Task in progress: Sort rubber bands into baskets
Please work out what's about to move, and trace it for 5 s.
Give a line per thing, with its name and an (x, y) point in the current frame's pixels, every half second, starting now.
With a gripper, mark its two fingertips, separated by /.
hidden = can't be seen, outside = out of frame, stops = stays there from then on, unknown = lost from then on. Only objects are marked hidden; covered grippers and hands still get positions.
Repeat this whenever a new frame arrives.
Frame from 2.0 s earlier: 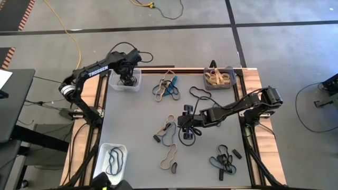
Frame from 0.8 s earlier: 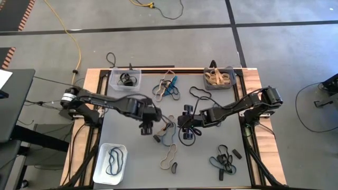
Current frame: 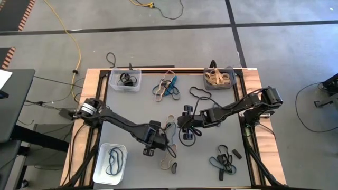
robot's left gripper: (156, 135)/(155, 141) (156, 134)/(155, 135) (145, 107)/(145, 107) (132, 80)/(132, 80) (127, 71)/(127, 71) (127, 76)/(127, 76) (125, 77)/(127, 79) (127, 75)/(130, 79) (151, 96)/(152, 101) (168, 126)/(166, 132) (166, 143)/(163, 148)

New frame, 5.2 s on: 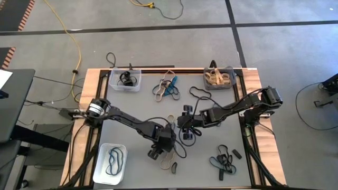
long blue rubber band: (169, 134) (169, 133) (161, 130) (141, 137) (115, 151) hidden hidden hidden hidden (112, 164) (112, 164)
long tan rubber band: (166, 126) (166, 126) (165, 126) (164, 126) (164, 126) (164, 126) (164, 126) (164, 126) (164, 126) (164, 126) (176, 111)
robot's left gripper: (167, 146)/(164, 151) (167, 144)/(166, 144) (157, 132)/(157, 132) (131, 137)/(131, 137) (109, 151)/(109, 151) (112, 162)/(112, 162) (114, 158)/(114, 162) (130, 142)/(131, 150) (142, 123)/(144, 130) (151, 115)/(153, 122) (156, 116)/(158, 122)
robot's right gripper: (177, 127)/(178, 120) (177, 127)/(177, 120) (177, 127)/(178, 120) (177, 127)/(178, 120) (177, 127)/(177, 120) (177, 126)/(177, 119) (176, 126)/(176, 119) (173, 127)/(173, 120) (170, 125)/(170, 118) (173, 126)/(173, 121) (177, 124)/(177, 124)

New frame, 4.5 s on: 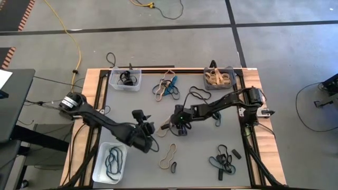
long tan rubber band: (164, 126) (176, 111) (187, 96) (197, 86) (205, 82) (212, 79) hidden (217, 78) stops
robot's left gripper: (151, 115)/(153, 122) (156, 116)/(158, 122) (156, 116)/(159, 122) (160, 121)/(162, 128) (160, 122)/(162, 129) (161, 123)/(163, 130) stops
robot's right gripper: (173, 126)/(173, 121) (177, 124)/(177, 124) (188, 97)/(188, 97) (210, 72)/(210, 72) (222, 71)/(223, 71) (217, 78)/(220, 75) (204, 89)/(207, 84) (183, 118)/(183, 112) (172, 134)/(170, 127) (174, 149)/(172, 143) (172, 147)/(171, 143)

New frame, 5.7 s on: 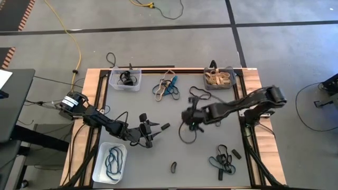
short wide black rubber band: (165, 127) (165, 127) (165, 127) (165, 127) (165, 127) (165, 127) (165, 127) (165, 127) (168, 126) (159, 110) (142, 85)
robot's left gripper: (159, 125)/(161, 131) (159, 125)/(161, 131) (159, 125)/(161, 131) (159, 125)/(161, 131) (159, 125)/(160, 131) (159, 123)/(161, 130) (160, 125)/(162, 132) (161, 122)/(163, 128) (166, 122)/(167, 127) (161, 111)/(161, 111) (135, 83)/(135, 83)
robot's right gripper: (185, 111)/(185, 110) (215, 71)/(215, 71) (230, 67)/(230, 66) (228, 76)/(229, 76) (225, 74)/(230, 71) (215, 79)/(220, 74) (199, 100)/(201, 95) (188, 111)/(190, 105) (185, 114)/(187, 108) (186, 116)/(187, 110) (186, 119)/(188, 112)

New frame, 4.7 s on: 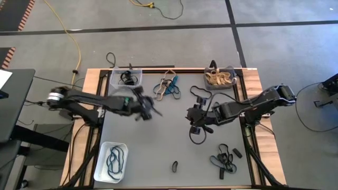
short wide black rubber band: (152, 100) hidden hidden hidden hidden hidden (127, 80) stops
small black rubber band loop: (175, 167) (175, 167) (175, 167) (175, 167) (175, 167) (175, 167) (174, 169) (171, 165) (162, 138) (162, 132) (162, 126)
robot's left gripper: (151, 98)/(151, 98) (130, 79)/(130, 79) (124, 79)/(125, 80) (123, 75)/(127, 78) (131, 87)/(134, 92) (138, 97)/(141, 102) (141, 105)/(143, 111) (143, 111)/(145, 117) (158, 123)/(159, 129) (161, 124)/(162, 130) (162, 122)/(163, 127)
robot's right gripper: (186, 118)/(187, 111) (186, 122)/(187, 116) (186, 130)/(187, 123) (185, 153)/(182, 146) (181, 166)/(178, 161) (179, 167)/(175, 161) (177, 169)/(174, 165) (174, 164)/(173, 164) (165, 132)/(165, 131) (165, 125)/(165, 124) (165, 124)/(165, 123)

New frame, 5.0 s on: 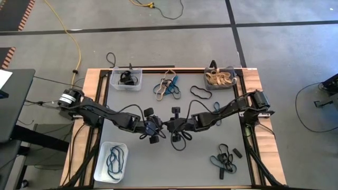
small black rubber band loop: (162, 126) (163, 122) (155, 101) hidden hidden hidden hidden hidden hidden (126, 79) (126, 79)
robot's left gripper: (162, 122)/(163, 127) (163, 122)/(163, 122) (154, 103)/(154, 103) (131, 80)/(131, 80) (124, 80)/(125, 82) (122, 75)/(126, 79) (141, 78)/(144, 83) (166, 105)/(166, 113) (177, 124)/(177, 131) (178, 125)/(177, 132) (176, 128)/(175, 135)
robot's right gripper: (165, 124)/(165, 123) (166, 124)/(166, 123) (171, 124)/(171, 117) (173, 124)/(173, 117) (173, 122)/(174, 115) (176, 121)/(177, 114) (199, 120)/(201, 113) (219, 122)/(224, 116) (217, 125)/(222, 120) (216, 124)/(220, 120) (215, 124)/(216, 123)

